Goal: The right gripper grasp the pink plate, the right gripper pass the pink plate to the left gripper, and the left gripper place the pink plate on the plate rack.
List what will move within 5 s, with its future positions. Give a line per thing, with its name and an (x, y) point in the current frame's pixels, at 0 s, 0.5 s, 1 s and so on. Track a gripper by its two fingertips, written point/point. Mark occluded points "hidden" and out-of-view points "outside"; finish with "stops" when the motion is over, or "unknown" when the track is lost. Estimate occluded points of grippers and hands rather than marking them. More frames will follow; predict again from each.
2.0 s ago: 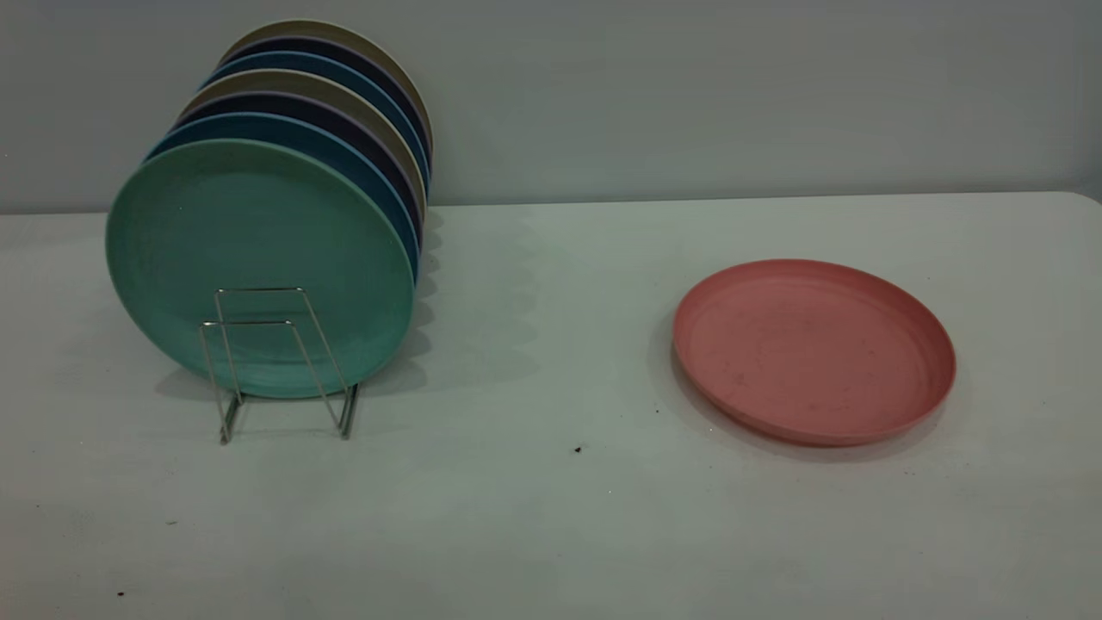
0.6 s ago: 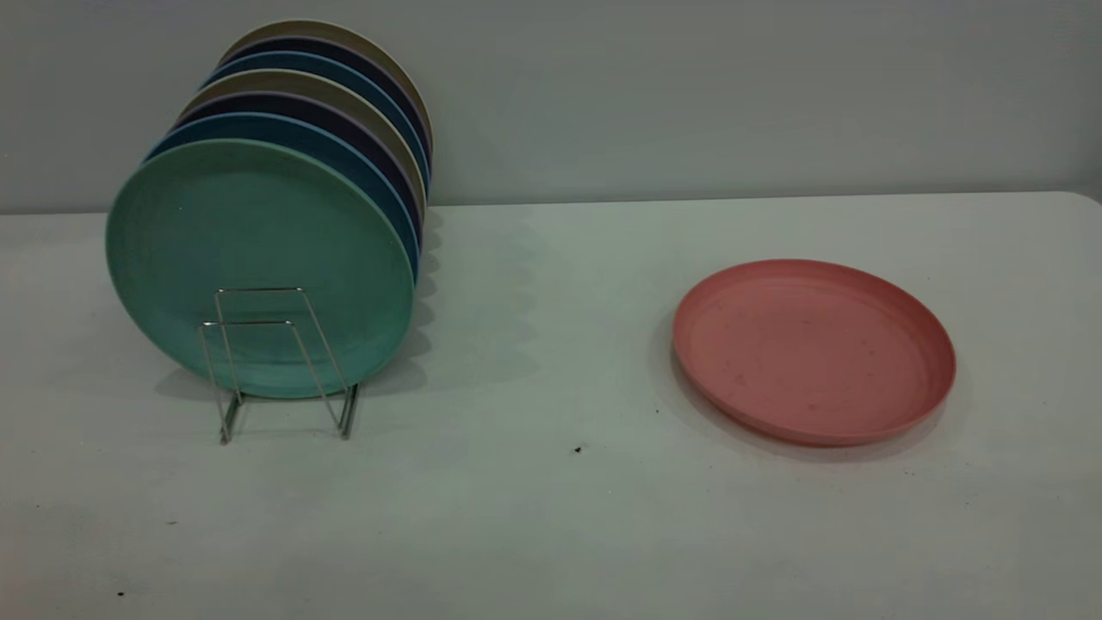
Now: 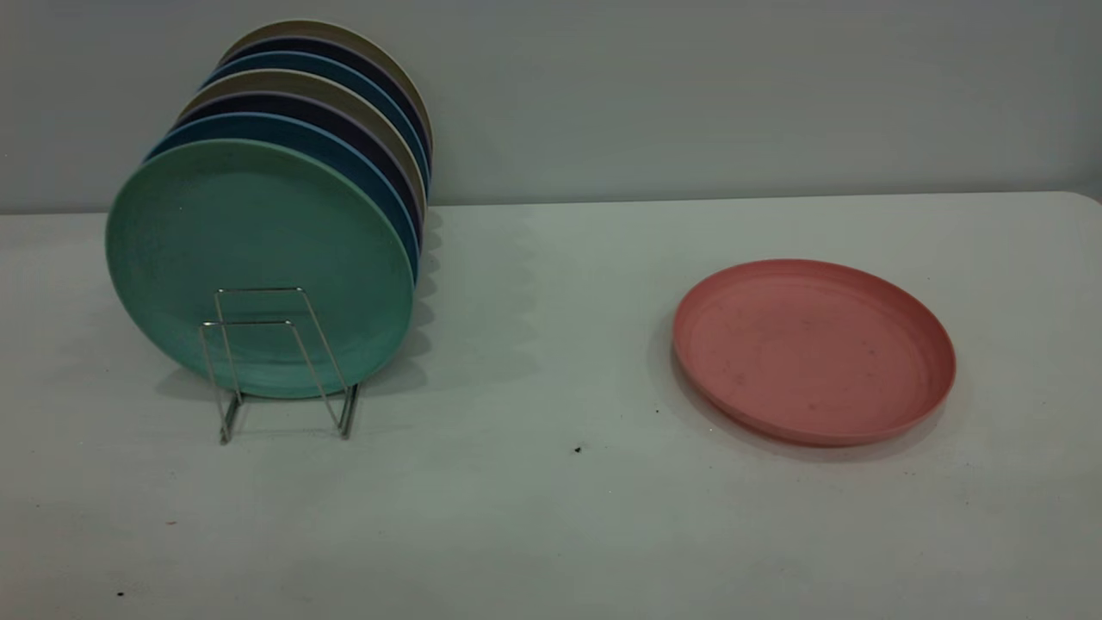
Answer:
pink plate: (813, 351) (813, 351) (813, 351) (813, 351) (813, 351) (813, 351) (813, 351) (813, 351) (809, 348) (779, 307) (745, 288)
robot's left gripper: outside outside outside outside outside/(42, 67) outside/(43, 75) outside/(43, 75) outside/(43, 76) outside/(43, 76) (4, 97)/(65, 44) (173, 190)/(225, 132)
robot's right gripper: outside outside outside (998, 199)/(1051, 209) (913, 276)/(954, 294) (942, 315)/(977, 337) (931, 336)/(962, 356) (929, 351)/(952, 366) (928, 352)/(930, 353) (890, 330)/(891, 331) (852, 326)/(852, 327)

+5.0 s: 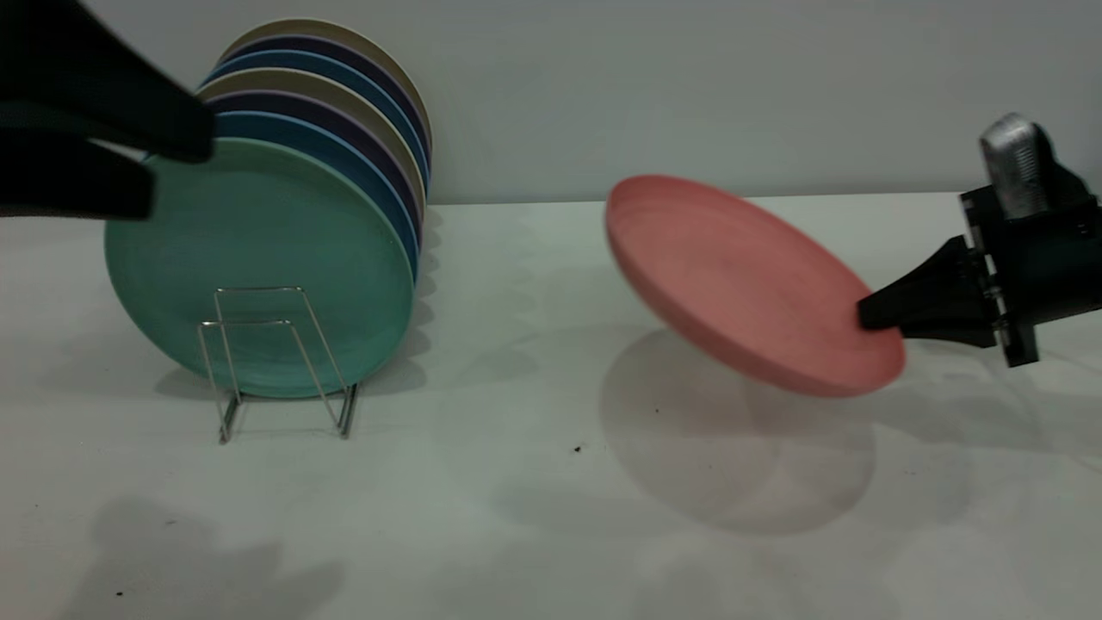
pink plate: (754, 286) (645, 316) (561, 305) (492, 295) (443, 258) (398, 278) (389, 282) (381, 309) (341, 277) (278, 181) (209, 157)
robot's left gripper: (158, 191)/(211, 135) (251, 222)/(296, 163) (262, 207)/(305, 141) (257, 208)/(301, 142) (256, 206)/(298, 143) (301, 268)/(328, 225) (317, 253)/(325, 241) (316, 252)/(324, 244) (315, 180)/(320, 182) (288, 79)/(286, 92) (228, 60)/(225, 75)
robot's right gripper: (860, 322)/(860, 324) (764, 321)/(765, 322) (694, 291)/(695, 292) (644, 281)/(645, 282) (602, 247)/(603, 249) (573, 245)/(574, 247) (569, 236)/(573, 243) (630, 175)/(661, 238) (788, 248)/(808, 281) (816, 286)/(825, 299) (822, 295)/(832, 307)

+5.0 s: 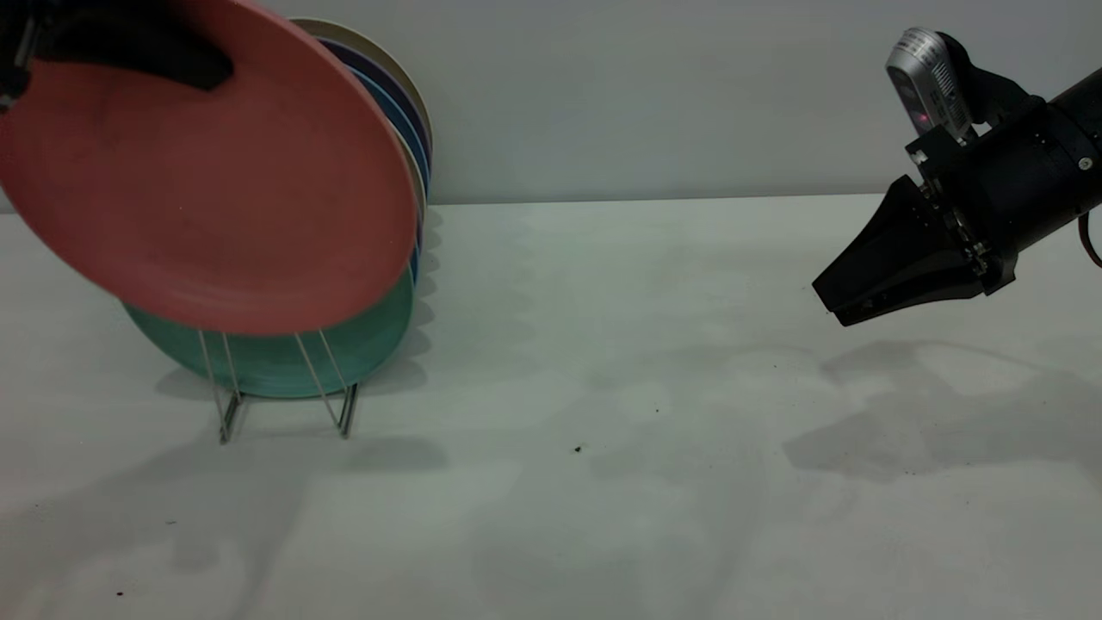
pink plate: (203, 155) (182, 143) (196, 105) (178, 142) (164, 160) (154, 163) (169, 215) (195, 261) (244, 294) stops
robot's left gripper: (226, 54)/(223, 70) (209, 50)/(206, 66) (227, 3)/(225, 18) (211, 54)/(208, 69) (208, 64)/(205, 79) (194, 81)/(189, 95) (211, 130)/(207, 143) (230, 183)/(226, 196) (237, 170)/(221, 229) (166, 23)/(189, 74) outside
robot's right gripper: (822, 295)/(832, 307) (822, 295)/(832, 307) (822, 295)/(833, 307) (822, 294)/(833, 308) (821, 294)/(833, 308) (821, 294)/(833, 308) (821, 294)/(833, 308) (821, 294)/(833, 308) (821, 294)/(833, 308) (842, 295)/(857, 308) (1016, 226)/(1047, 219)

